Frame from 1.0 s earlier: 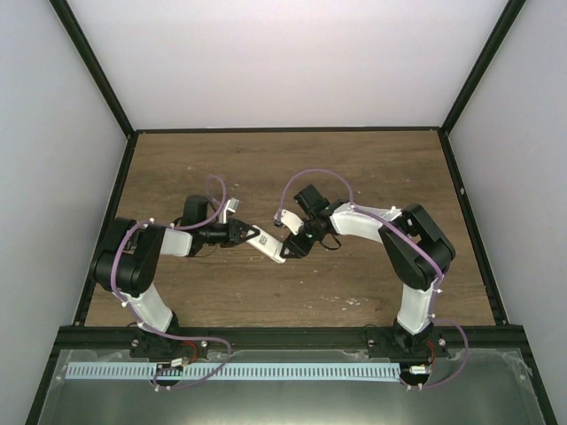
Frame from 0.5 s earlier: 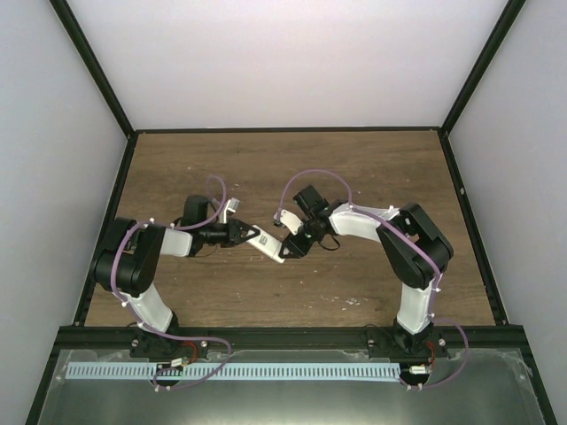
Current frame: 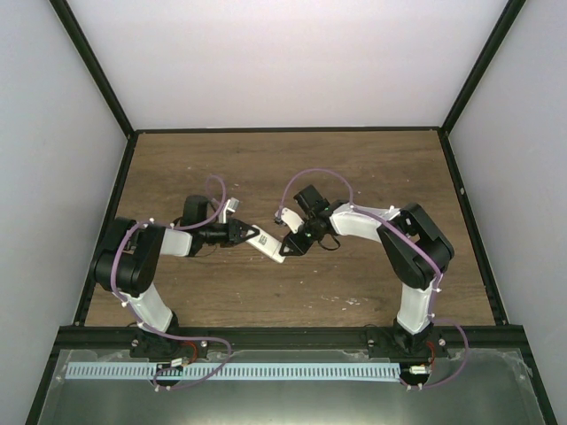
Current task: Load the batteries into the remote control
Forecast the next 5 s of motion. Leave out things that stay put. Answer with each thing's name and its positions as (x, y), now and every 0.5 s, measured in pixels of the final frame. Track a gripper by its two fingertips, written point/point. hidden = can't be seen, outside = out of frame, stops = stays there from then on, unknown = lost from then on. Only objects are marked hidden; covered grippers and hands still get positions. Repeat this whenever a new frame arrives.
white remote control: (267, 243) (264, 241) (263, 239) (268, 240) (269, 239) (269, 240) (267, 245) (266, 248) (265, 250) (263, 251) (281, 236)
robot's left gripper: (257, 233)/(259, 232) (255, 230)/(257, 229) (254, 227)/(255, 226) (258, 230)/(260, 229) (260, 224)/(261, 223) (258, 228)/(258, 227) (256, 230)/(256, 230) (255, 232)/(255, 232) (255, 235)/(255, 235) (254, 234)/(254, 235) (225, 219)/(233, 218)
robot's right gripper: (281, 252)/(286, 246) (278, 249)/(283, 243) (274, 245)/(280, 238) (273, 234)/(283, 221) (284, 230)/(295, 218) (282, 233)/(290, 221) (282, 249)/(287, 241) (270, 256)/(271, 251) (268, 260)/(268, 258) (267, 260)/(267, 259) (282, 245)/(284, 243)

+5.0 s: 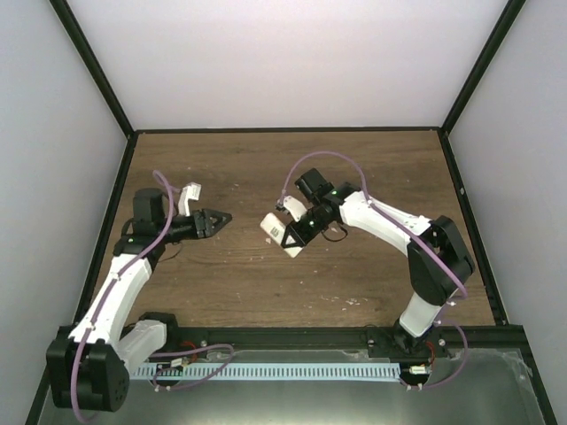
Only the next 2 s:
robot's left gripper: (223, 218)/(231, 217) (203, 219)/(215, 215) stops
robot's right gripper: (285, 243)/(287, 241) (291, 234)/(294, 232) (289, 240)/(292, 237) (283, 246)/(291, 236) (271, 249)/(287, 231)

